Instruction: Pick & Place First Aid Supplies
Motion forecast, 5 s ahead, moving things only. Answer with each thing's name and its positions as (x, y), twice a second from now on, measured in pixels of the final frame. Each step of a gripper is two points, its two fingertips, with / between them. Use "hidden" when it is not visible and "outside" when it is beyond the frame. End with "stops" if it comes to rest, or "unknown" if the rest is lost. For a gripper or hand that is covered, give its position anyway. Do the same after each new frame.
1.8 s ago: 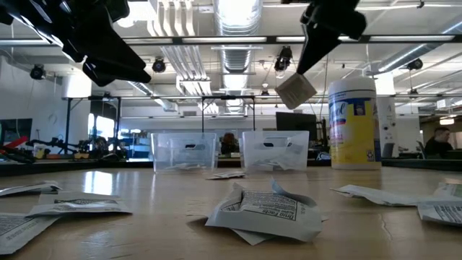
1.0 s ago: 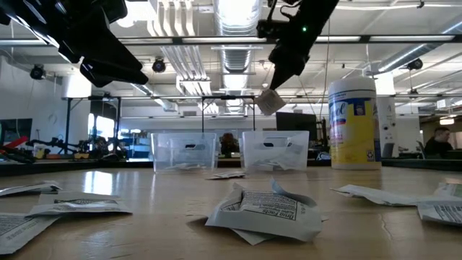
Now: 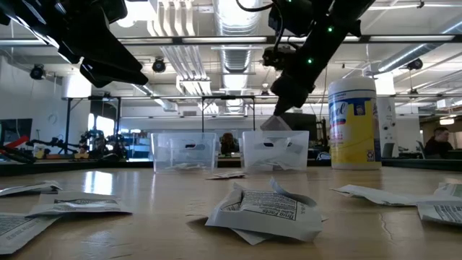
square white wipe packet: (276, 129) (279, 160) stops
robot's left gripper: (144, 79)/(140, 68) (144, 79)/(140, 68) (139, 72)/(133, 60) (116, 66)/(109, 55) (54, 50)/(38, 26) outside outside outside outside outside outside
robot's right gripper: (275, 114)/(275, 114) (265, 104)/(268, 102) (280, 82)/(283, 81) (303, 70)/(303, 71) (325, 48)/(325, 50) (320, 45)/(320, 47) (316, 41)/(316, 44) (314, 40)/(314, 43) (312, 39)/(313, 42) stops

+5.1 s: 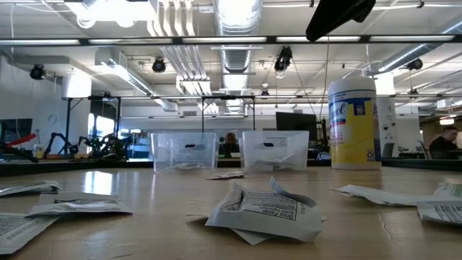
thin white sachet: hidden hidden hidden hidden hidden (115, 56) (150, 80) (171, 104) (180, 130) (184, 155) (185, 165)
white sachet with dark print: (27, 188) (27, 188) (27, 188) (35, 188) (43, 187) stops
robot's left gripper: outside outside outside outside outside (91, 58)/(91, 58) (141, 77)/(141, 77) (164, 99)/(164, 99) (175, 126)/(175, 126) (177, 131)/(178, 131) (178, 116)/(183, 115)

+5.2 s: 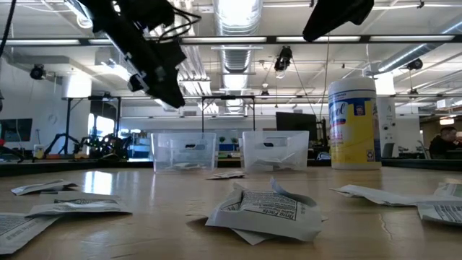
small white packet: (230, 174) (230, 174) (230, 174) (230, 174) (230, 174) (230, 174) (230, 174) (228, 173) (228, 171) (231, 152) (239, 126)
robot's left gripper: (177, 105)/(181, 104) (162, 80)/(163, 77) (126, 73)/(125, 69) (119, 95)/(118, 92) (137, 67)/(138, 64) (137, 70)/(138, 68) stops
robot's right gripper: (306, 38)/(307, 40) (290, 47)/(292, 51) (272, 62)/(279, 70) (254, 94)/(264, 100) (241, 128)/(252, 132) (241, 161)/(252, 162) (242, 173)/(252, 173) (238, 168)/(248, 168) (239, 176)/(245, 177) (248, 163)/(248, 163) (251, 97)/(251, 97)

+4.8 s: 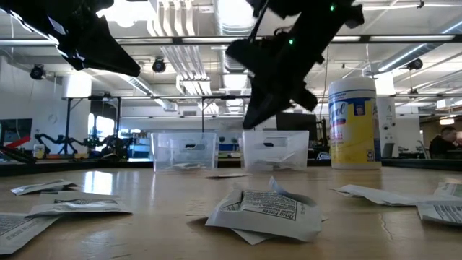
small white packet: (233, 124) (247, 129) (262, 134) (273, 140) (273, 152) (273, 161) stops
robot's left gripper: (138, 71)/(139, 69) (138, 71)/(139, 69) (137, 71)/(139, 69) (137, 72)/(138, 69) (137, 76)/(139, 73) (132, 88)/(133, 78) (81, 115)/(79, 97) (65, 138)/(70, 127) (64, 164)/(71, 150) (61, 176)/(65, 167) (47, 196)/(53, 192)
robot's right gripper: (246, 127)/(246, 127) (271, 82)/(271, 82) (278, 126)/(278, 126) (279, 133)/(280, 133) (276, 126)/(283, 127) (282, 78)/(289, 82) (302, 50)/(305, 58) (303, 60)/(306, 65) (301, 57)/(303, 63) (301, 57)/(303, 62) (298, 54)/(301, 61)

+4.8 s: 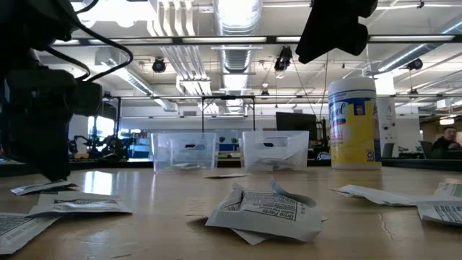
white sachet with dark print: (44, 187) (43, 188) (46, 188) (49, 186) (61, 187) (72, 188) (72, 188) (72, 188) (73, 186) (84, 183) (95, 183)
robot's left gripper: (55, 191)/(61, 185) (39, 195)/(42, 190) (43, 189)/(46, 184) (50, 187)/(50, 187) (62, 176)/(62, 176) (72, 155)/(72, 155) (78, 146)/(77, 141) (71, 182)/(74, 174) (72, 202)/(74, 200) (81, 194)/(81, 194) (109, 149)/(109, 149)
robot's right gripper: (299, 56)/(302, 61) (298, 55)/(300, 60) (298, 54)/(300, 60) (298, 54)/(300, 60) (298, 54)/(300, 60) (302, 51)/(303, 56) (300, 50)/(302, 56) (300, 50)/(302, 56) (300, 50)/(302, 56) (301, 51)/(302, 56) (302, 43)/(303, 51)

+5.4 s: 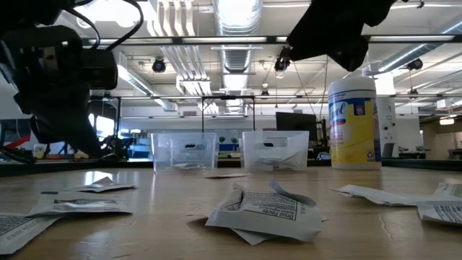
white sachet with dark print: (100, 186) (100, 186) (100, 186) (100, 186) (100, 186) (98, 186) (97, 181) (126, 142) (176, 78) (192, 50) (194, 43)
robot's left gripper: (98, 150)/(98, 150) (100, 163)/(96, 159) (105, 180)/(105, 178) (111, 186)/(112, 184) (98, 193)/(97, 190) (96, 193)/(96, 192) (97, 176)/(97, 176) (133, 130)/(133, 130) (176, 72)/(176, 72) (186, 38)/(186, 38) (185, 37)/(185, 37)
robot's right gripper: (289, 46)/(290, 58) (290, 45)/(291, 59) (289, 45)/(291, 59) (289, 46)/(291, 58) (289, 45)/(291, 59) (289, 46)/(291, 57) (289, 46)/(290, 58) (291, 45)/(291, 57) (267, 28)/(271, 45) (228, 23)/(235, 35) (199, 25)/(212, 38)

